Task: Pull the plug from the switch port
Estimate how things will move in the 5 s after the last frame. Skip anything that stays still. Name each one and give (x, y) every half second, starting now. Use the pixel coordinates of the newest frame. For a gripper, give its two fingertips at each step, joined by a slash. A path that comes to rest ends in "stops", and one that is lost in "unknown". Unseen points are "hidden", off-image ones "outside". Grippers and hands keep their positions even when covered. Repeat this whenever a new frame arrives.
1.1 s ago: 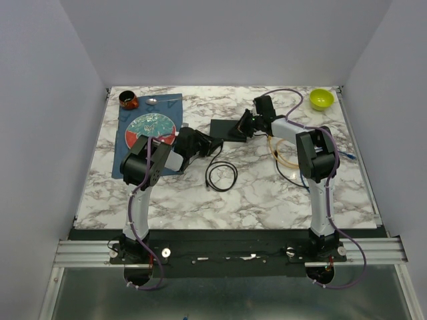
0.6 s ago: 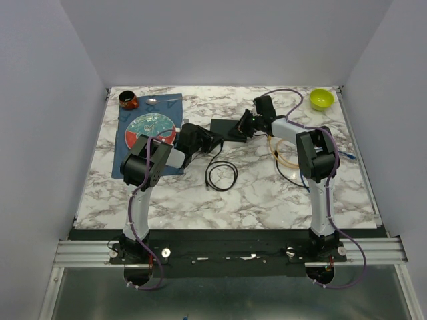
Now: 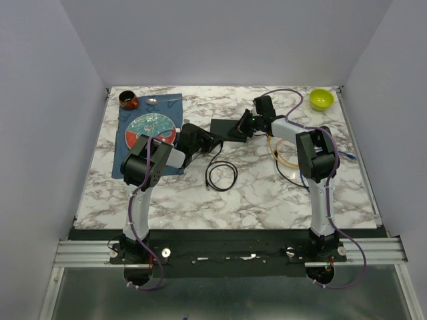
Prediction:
coiled black cable: (221, 172) (221, 172) (221, 171) (222, 170) (222, 170) (222, 169) (222, 169) (221, 171) (219, 176) (213, 163) (237, 160)
robot's left gripper: (220, 140)/(221, 137) (219, 143)/(221, 139) (221, 141)/(222, 138) (221, 140)/(222, 138) (222, 138)/(222, 138) (222, 138)/(222, 138) (221, 138)/(221, 138) (221, 140)/(221, 140) (217, 146)/(217, 146) (222, 122)/(222, 122) (252, 128)/(252, 128)
robot's right gripper: (229, 134)/(229, 134) (229, 134)/(229, 134) (229, 134)/(229, 134) (229, 134)/(229, 134) (229, 134)/(229, 134) (231, 140)/(231, 140) (228, 140)/(228, 140) (226, 138)/(226, 138) (228, 138)/(230, 139) (238, 116)/(244, 118) (249, 146)/(255, 147)

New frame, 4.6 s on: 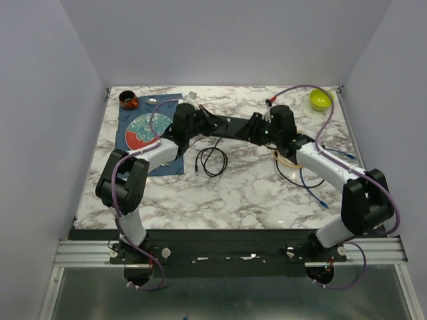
coiled black cable: (211, 159) (247, 161) (264, 166) (266, 169) (272, 171) (286, 177) (293, 180) (297, 180) stops
robot's left gripper: (227, 122)/(227, 122) (266, 125)/(266, 125) (278, 141)/(289, 133) (219, 131)/(231, 121) (200, 149)/(216, 141) (195, 156)/(211, 147) (177, 156)/(193, 144) (198, 127)/(200, 125) (202, 120)/(202, 120) (210, 126)/(210, 126) (212, 134)/(212, 134)
robot's right gripper: (235, 135)/(241, 137) (253, 143)/(258, 144) (258, 147)/(265, 147) (250, 157)/(252, 157) (247, 164)/(247, 164) (271, 167)/(271, 167) (289, 163)/(289, 163) (268, 124)/(268, 124) (254, 129)/(254, 129) (248, 133)/(248, 133) (250, 138)/(250, 138)

